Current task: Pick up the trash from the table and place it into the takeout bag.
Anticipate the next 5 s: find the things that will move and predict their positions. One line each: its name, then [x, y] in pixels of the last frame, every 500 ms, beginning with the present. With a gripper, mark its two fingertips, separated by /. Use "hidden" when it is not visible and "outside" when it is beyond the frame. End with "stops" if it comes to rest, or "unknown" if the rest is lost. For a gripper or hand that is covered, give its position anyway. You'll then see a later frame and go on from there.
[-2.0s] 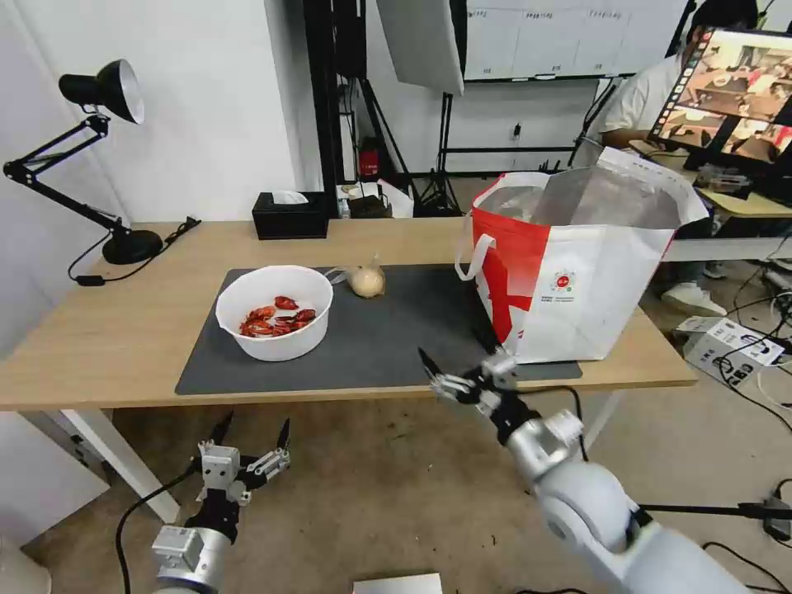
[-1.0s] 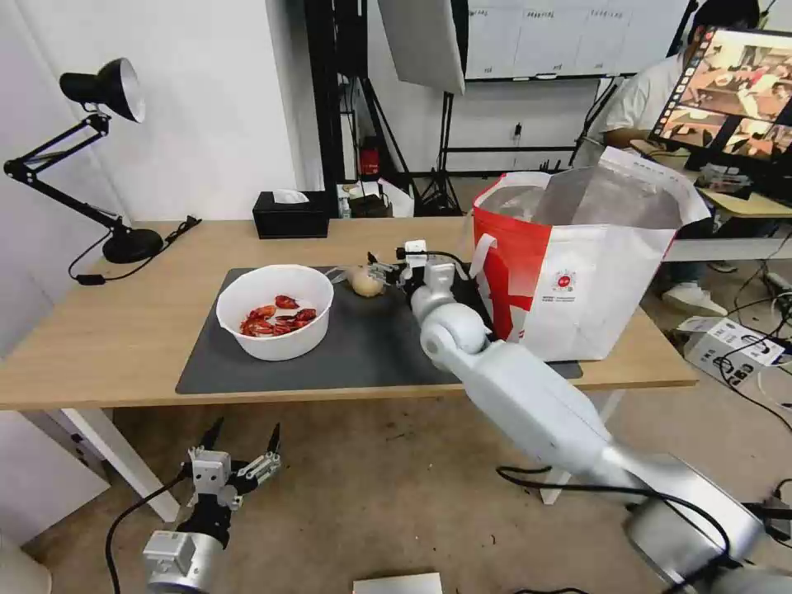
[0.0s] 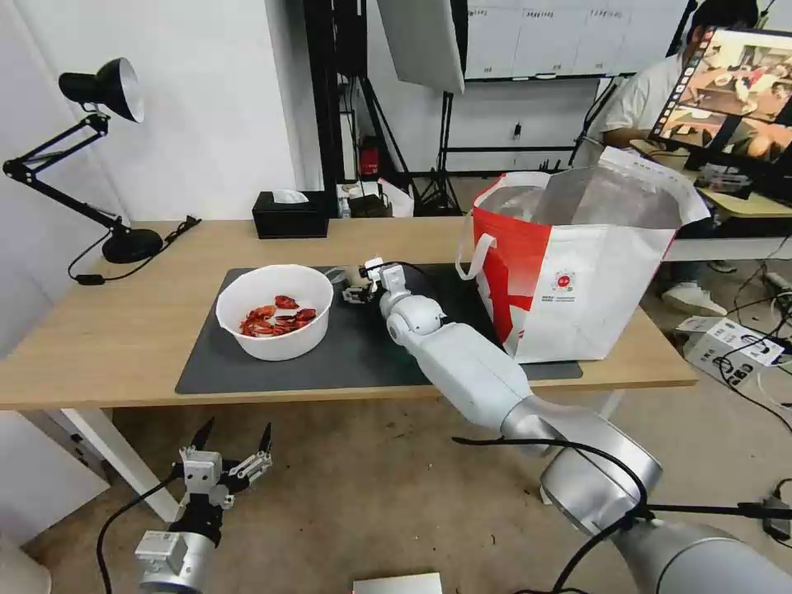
clear plastic bag with beige food waste: [364, 280] [363, 279] [372, 267] [400, 234] [482, 160] [558, 158] hidden hidden hidden hidden hidden
robot's right gripper: [383, 272]/[346, 284] [379, 275]/[346, 287] [375, 274]/[361, 279] [398, 241]/[394, 242] [513, 153]/[508, 153] [568, 170]/[552, 171] [594, 172]/[539, 177] [599, 177]/[532, 183] [614, 164]/[543, 166] [555, 243]/[496, 252] [550, 337]/[497, 348]

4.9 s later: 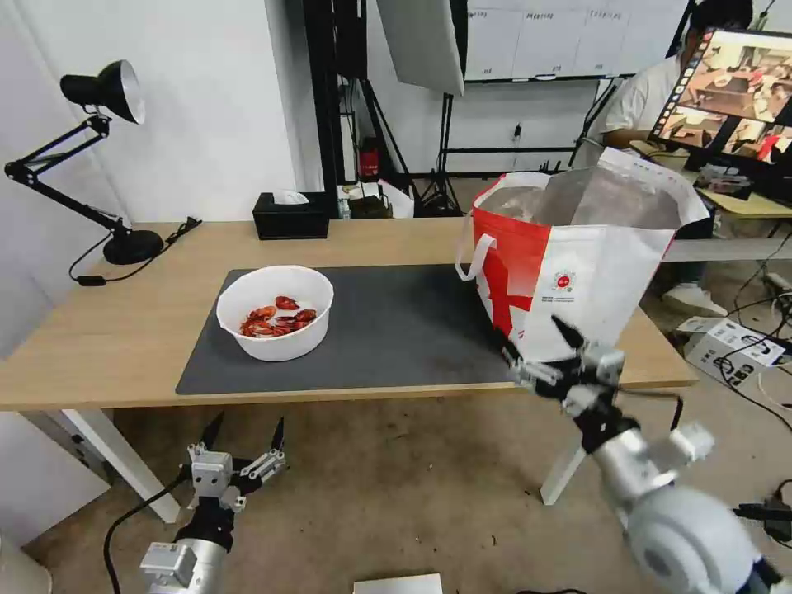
robot's left gripper: [221, 416]/[283, 420] [220, 418]/[282, 422] [225, 423]/[286, 428] [230, 424]/[290, 428] [230, 425]/[290, 429] [227, 410]/[287, 415] [197, 328]/[260, 334] [165, 263]/[226, 274] [178, 295]/[227, 291] [190, 313]/[236, 303] [207, 317]/[249, 304]
robot's right gripper: [553, 314]/[498, 327] [546, 384]/[494, 393] [540, 395]/[489, 405] stops

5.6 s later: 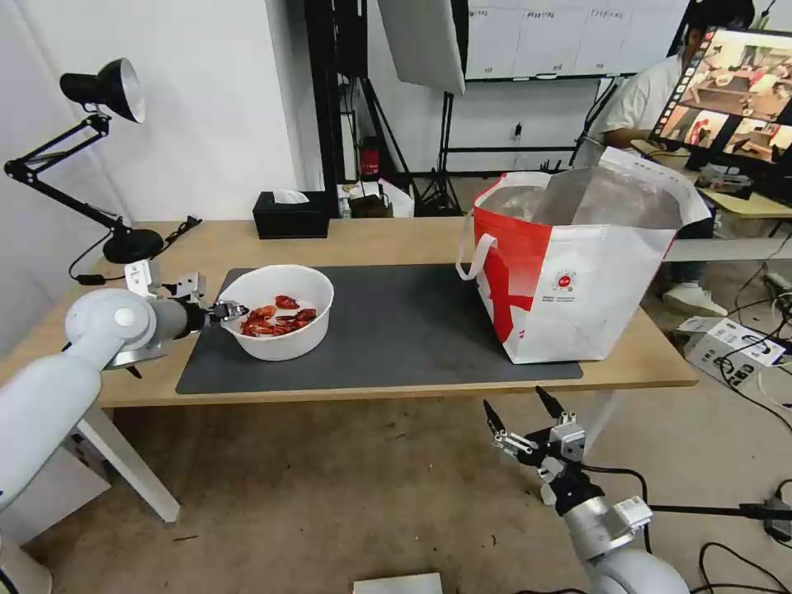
white bowl with crayfish shells: [275, 312] [281, 311] [332, 269] [423, 217] [521, 164] [563, 156] [566, 176] [569, 197] [568, 225] [557, 255] [549, 268]
robot's left gripper: [230, 314]/[247, 309] [239, 308]/[239, 308] [281, 253]/[281, 253] [338, 206]/[338, 206] [442, 132]/[442, 132] [522, 124]/[522, 124] [504, 147]/[505, 147] [516, 173]/[516, 173] [517, 204]/[517, 204] [513, 214]/[530, 217] [498, 198]/[545, 207]

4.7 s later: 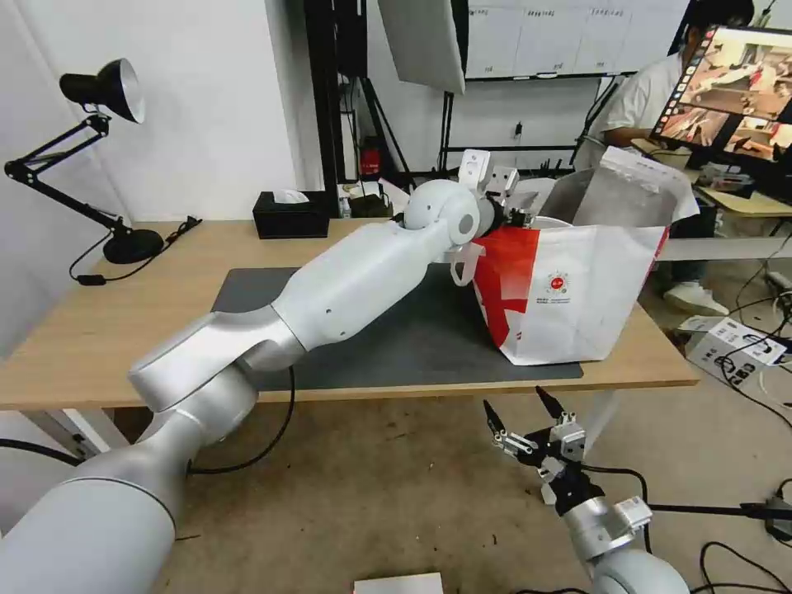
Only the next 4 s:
robot's left gripper: [509, 212]/[536, 218] [485, 179]/[539, 186] [402, 170]/[453, 172] [311, 233]/[358, 233] [256, 289]/[305, 288] [194, 350]/[250, 345] [190, 388]/[248, 380] [194, 406]/[251, 400] [194, 405]/[251, 399]

